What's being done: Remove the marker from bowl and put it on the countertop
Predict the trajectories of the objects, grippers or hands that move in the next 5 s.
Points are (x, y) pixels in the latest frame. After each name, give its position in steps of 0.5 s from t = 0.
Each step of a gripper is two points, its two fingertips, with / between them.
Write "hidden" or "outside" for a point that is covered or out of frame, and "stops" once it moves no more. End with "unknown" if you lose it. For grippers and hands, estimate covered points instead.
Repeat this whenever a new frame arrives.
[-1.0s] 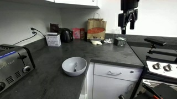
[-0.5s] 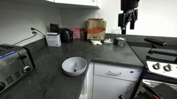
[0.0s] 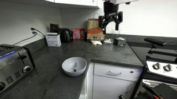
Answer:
black and white marker: (76, 67) (76, 67) (76, 67) (76, 67) (76, 67) (76, 67) (78, 61) (79, 54) (81, 47) (90, 50) (99, 53)
gripper: (116, 30)/(105, 34) (88, 41)/(76, 42) (80, 53)/(68, 54) (80, 58)/(69, 60) (80, 62)/(69, 63) (80, 66)/(71, 67) (78, 67)/(76, 67) (78, 62)/(76, 62) (82, 48)/(81, 47) (96, 50)/(95, 50) (106, 52)/(105, 52)

